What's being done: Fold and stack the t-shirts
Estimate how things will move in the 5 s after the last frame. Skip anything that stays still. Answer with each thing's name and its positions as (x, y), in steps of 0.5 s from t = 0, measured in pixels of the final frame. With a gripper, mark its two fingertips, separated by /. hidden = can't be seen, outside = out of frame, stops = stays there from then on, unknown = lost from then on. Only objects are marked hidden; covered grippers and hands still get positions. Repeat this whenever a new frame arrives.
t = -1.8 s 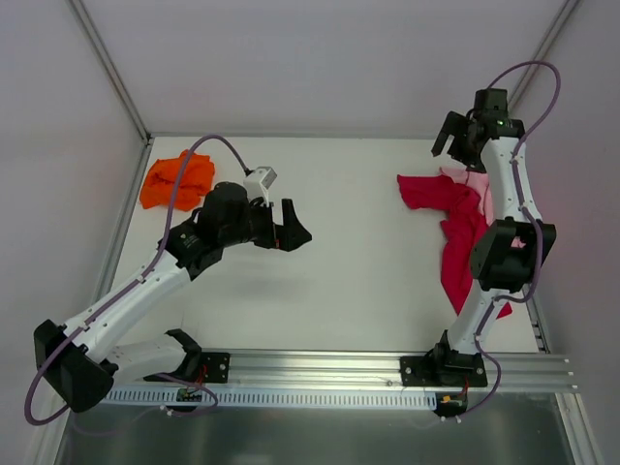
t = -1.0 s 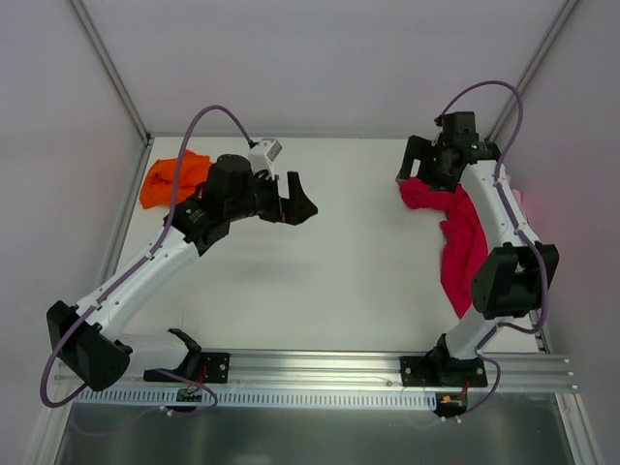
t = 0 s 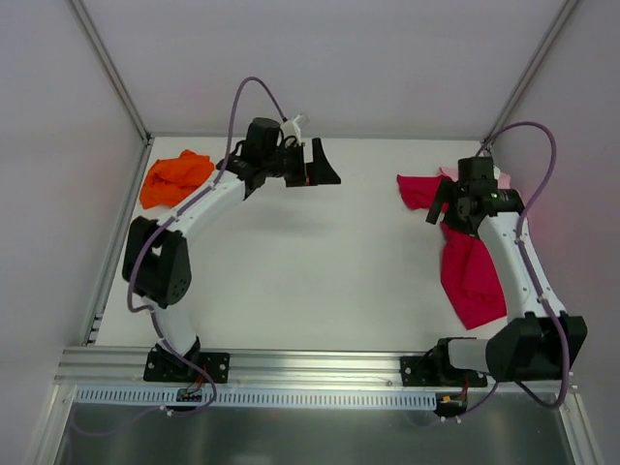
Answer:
red t-shirt: (463, 242) (463, 242) (463, 242) (463, 242) (463, 242) (463, 242) (440, 239) (356, 230) (323, 232) stops
pink t-shirt: (490, 203) (490, 203) (490, 203) (490, 203) (490, 203) (490, 203) (488, 204) (458, 211) (438, 215) stops
robot's left gripper: (317, 181)/(340, 179) (274, 189)/(298, 190) (260, 194)/(286, 198) (254, 197)/(282, 200) (251, 190)/(280, 195) (251, 188)/(279, 193) (250, 187)/(279, 193) (247, 186)/(277, 189) (245, 189)/(274, 193) (267, 204)/(294, 203) (299, 165)/(324, 160)
robot's right gripper: (436, 221)/(472, 233) (429, 232)/(462, 243) (433, 233)/(465, 243) (450, 229)/(482, 238) (445, 238)/(476, 247) (447, 241)/(467, 247) (451, 238)/(451, 238) (309, 216)/(309, 216) (323, 229)/(354, 221) (380, 200)/(412, 201) (393, 206)/(423, 211)

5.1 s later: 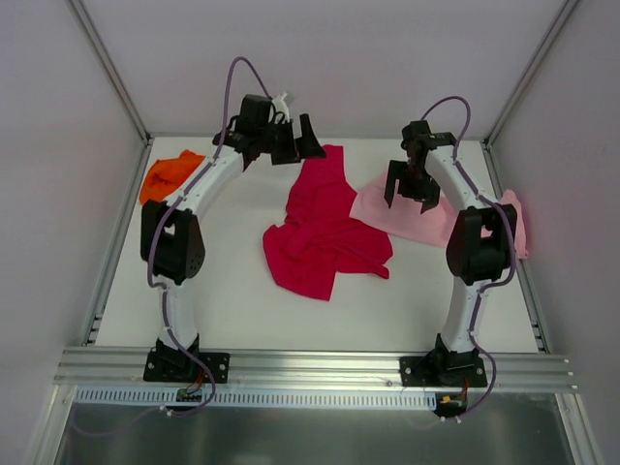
red t-shirt: (323, 232) (322, 233) (322, 233) (320, 240) (315, 254) (314, 258) stops
robot's left gripper: (302, 160)/(326, 155) (318, 184)/(341, 175) (309, 208)/(335, 200) (287, 237)/(314, 227) (272, 254)/(302, 247) (289, 209)/(319, 206) (271, 206)/(302, 206) (272, 209)/(301, 210) (277, 213)/(292, 214) (277, 219)/(281, 219) (264, 217)/(289, 220)
robot's right gripper: (392, 206)/(422, 211) (396, 201)/(428, 206) (407, 200)/(441, 205) (417, 181)/(454, 186) (405, 183)/(440, 188) (389, 212)/(422, 217) (387, 238)/(419, 243) (388, 238)/(421, 242) (388, 238)/(421, 242) (387, 233)/(420, 237) (383, 246)/(415, 249)

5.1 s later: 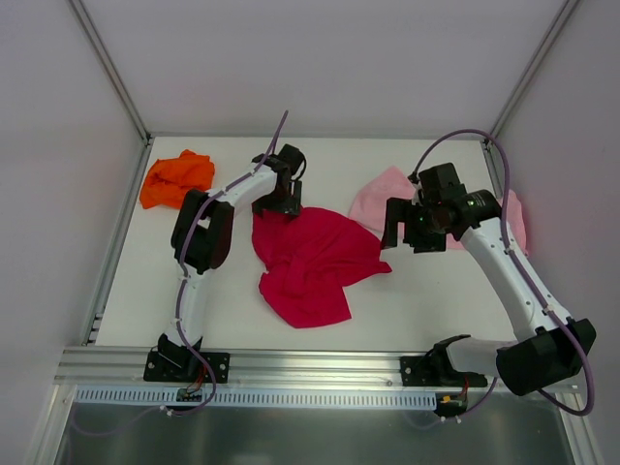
red t-shirt: (313, 259) (313, 259) (313, 259) (313, 259) (313, 259) (312, 256) (309, 251) (306, 246) (293, 241) (267, 236) (250, 247)
robot's left gripper: (264, 217)/(290, 219) (269, 208)/(295, 210) (275, 203)/(297, 203) (275, 205)/(298, 206) (283, 207)/(291, 207) (285, 211)/(286, 212) (281, 197)/(282, 197) (258, 154)/(259, 154) (223, 139)/(224, 138) (179, 145)/(180, 145) (181, 167)/(182, 167)
robot's right gripper: (382, 246)/(414, 249) (379, 251)/(411, 253) (378, 251)/(410, 252) (378, 251)/(410, 252) (378, 251)/(410, 252) (379, 251)/(411, 252) (377, 259)/(408, 260) (366, 262)/(397, 261) (355, 270)/(385, 267) (348, 264)/(378, 260) (332, 248)/(360, 245)

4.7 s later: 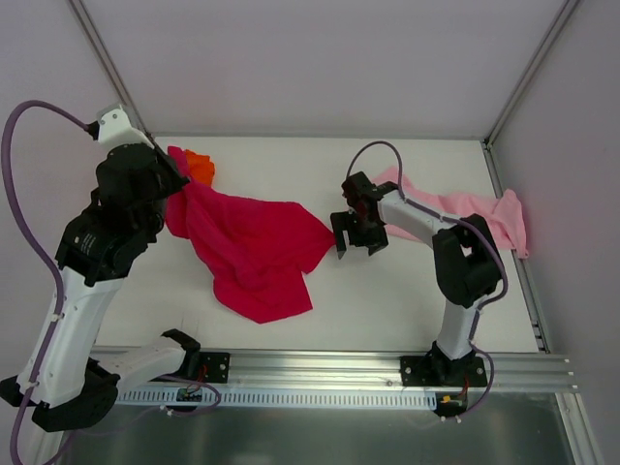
red t-shirt: (250, 243) (250, 250) (251, 255) stops
robot's left gripper: (172, 158)/(173, 158) (187, 169)/(188, 168) (184, 172)/(185, 172) (183, 170)/(184, 170) (175, 178)/(176, 177) (180, 193)/(181, 193) (183, 197)/(184, 196) (183, 197)/(184, 196) (179, 200)/(180, 200) (174, 205)/(174, 205) (173, 207)/(173, 206)
robot's right gripper: (340, 256)/(369, 253) (324, 240)/(352, 238) (310, 272)/(332, 271) (292, 284)/(313, 285) (258, 294)/(278, 287) (283, 307)/(306, 293) (290, 272)/(314, 255) (274, 306)/(295, 292) (265, 311)/(285, 297) (272, 313)/(290, 300) (273, 312)/(290, 300)

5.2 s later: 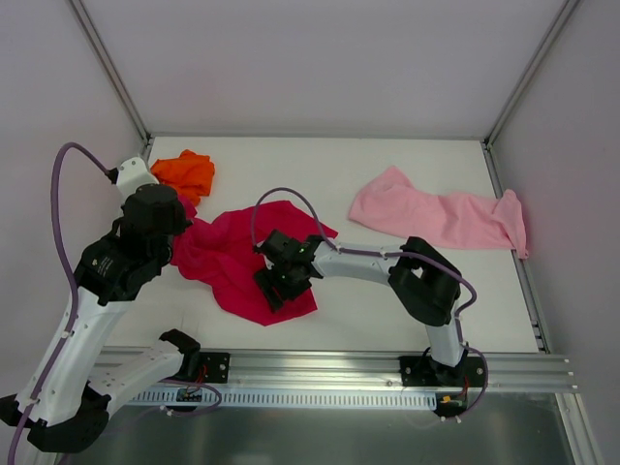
pink t-shirt: (438, 215) (438, 215) (438, 215) (441, 215) (452, 215) (455, 215) (458, 215) (463, 216) (473, 220) (487, 227) (490, 232)
robot's left gripper: (173, 207)/(174, 207) (175, 210)/(176, 209) (174, 214)/(175, 214) (171, 216)/(172, 216) (169, 213)/(170, 213) (170, 213)/(171, 212) (170, 216)/(171, 216) (173, 218)/(174, 218) (175, 218)/(176, 218) (178, 218)/(179, 217) (190, 216)/(191, 215)
robot's right gripper: (273, 310)/(290, 298) (272, 282)/(291, 272) (328, 200)/(351, 200) (346, 213)/(375, 215) (410, 209)/(440, 210) (473, 202)/(498, 195) (460, 167)/(494, 169) (365, 194)/(390, 203) (383, 213)/(411, 219) (464, 231)/(495, 235) (428, 189)/(460, 198)

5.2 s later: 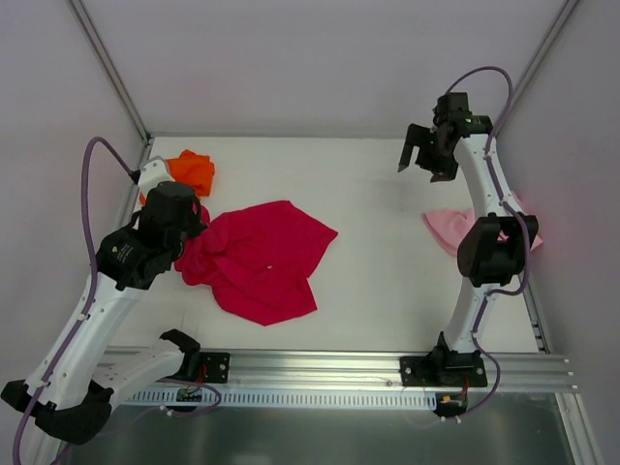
robot's left gripper: (192, 215)/(193, 215) (197, 213)/(198, 212) (197, 215)/(198, 215) (197, 215)/(198, 215) (196, 214)/(197, 214) (196, 214)/(197, 213) (192, 217)/(193, 216) (190, 220)/(191, 219) (191, 221)/(192, 221) (191, 221)/(192, 221) (204, 190)/(205, 190)
robot's right gripper: (400, 171)/(431, 180) (316, 265)/(343, 260) (301, 292)/(325, 285) (287, 284)/(307, 276) (285, 274)/(305, 265) (279, 277)/(298, 269) (276, 295)/(294, 287) (277, 297)/(293, 290) (266, 283)/(282, 275) (280, 280)/(280, 280) (301, 189)/(301, 189)

